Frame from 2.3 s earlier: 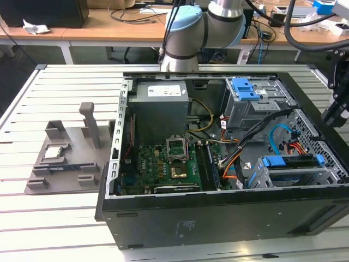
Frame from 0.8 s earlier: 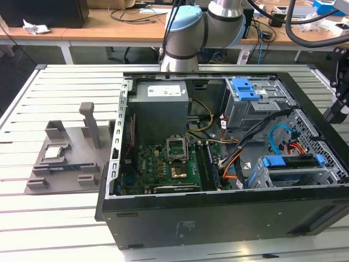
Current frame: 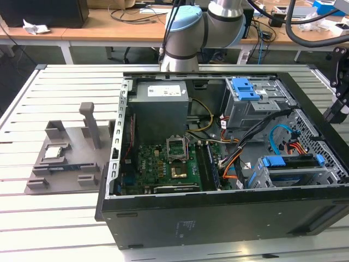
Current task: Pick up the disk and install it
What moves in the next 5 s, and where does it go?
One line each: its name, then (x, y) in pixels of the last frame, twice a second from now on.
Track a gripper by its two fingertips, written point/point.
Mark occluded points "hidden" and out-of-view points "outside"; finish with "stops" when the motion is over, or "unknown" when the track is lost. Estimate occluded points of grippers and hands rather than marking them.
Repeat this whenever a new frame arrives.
gripper: (332, 119)/(332, 119) (331, 118)/(333, 121) (329, 115)/(336, 124) (328, 115)/(335, 124) (327, 117)/(334, 125) (326, 118)/(333, 127) (325, 119)/(332, 128) (324, 120)/(331, 129) (323, 121)/(330, 130) (321, 123)/(328, 132) (320, 126)/(326, 135)

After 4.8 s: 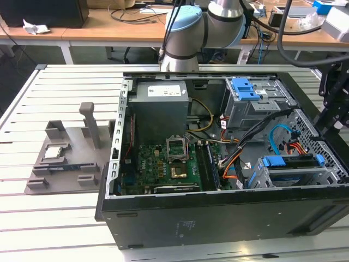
gripper: (320, 125)/(327, 134) (318, 127)/(324, 136) (312, 126)/(318, 135) (307, 125)/(313, 134) (303, 125)/(309, 134) (300, 127)/(306, 135) (299, 128)/(304, 136) (296, 130)/(301, 139) (296, 131)/(301, 139) (298, 135)/(299, 135) (298, 135)/(298, 135)

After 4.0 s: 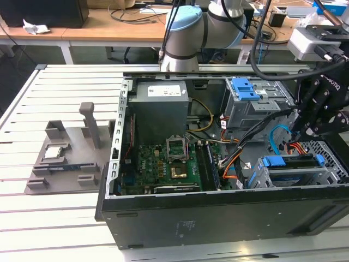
gripper: (296, 131)/(301, 139) (298, 135)/(299, 135) (298, 135)/(298, 135) (301, 141)/(301, 141) (300, 149)/(300, 149) (302, 155)/(302, 156) (301, 157)/(301, 157) (300, 158)/(300, 158) (298, 155)/(298, 156) (303, 149)/(303, 149) (304, 149)/(304, 149)

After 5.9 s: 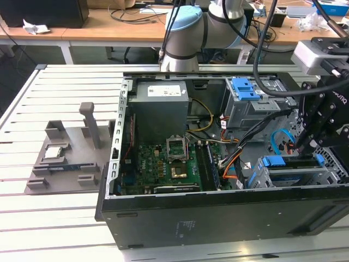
gripper: (301, 144)/(305, 151) (298, 139)/(302, 145) (301, 135)/(304, 141) (299, 137)/(303, 143) (298, 139)/(302, 144) (296, 140)/(301, 146) (296, 141)/(300, 147) (297, 139)/(301, 145) (297, 139)/(302, 145) (296, 140)/(301, 145) (295, 141)/(299, 147)

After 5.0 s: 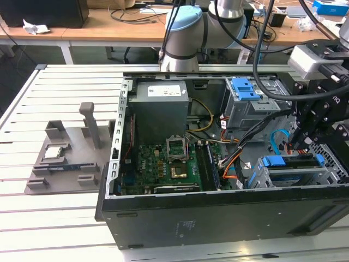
gripper: (295, 141)/(299, 147) (295, 141)/(299, 147) (297, 144)/(297, 144) (299, 148)/(299, 149) (301, 155)/(302, 156) (303, 157)/(303, 157) (302, 157)/(303, 158) (302, 157)/(302, 157) (300, 154)/(300, 154) stops

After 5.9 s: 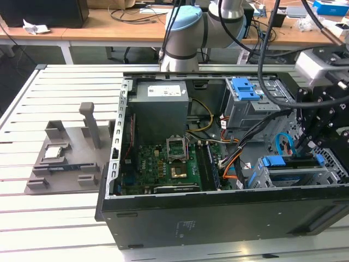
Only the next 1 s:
gripper: (299, 148)/(302, 151) (305, 137)/(308, 140) (311, 131)/(311, 131)

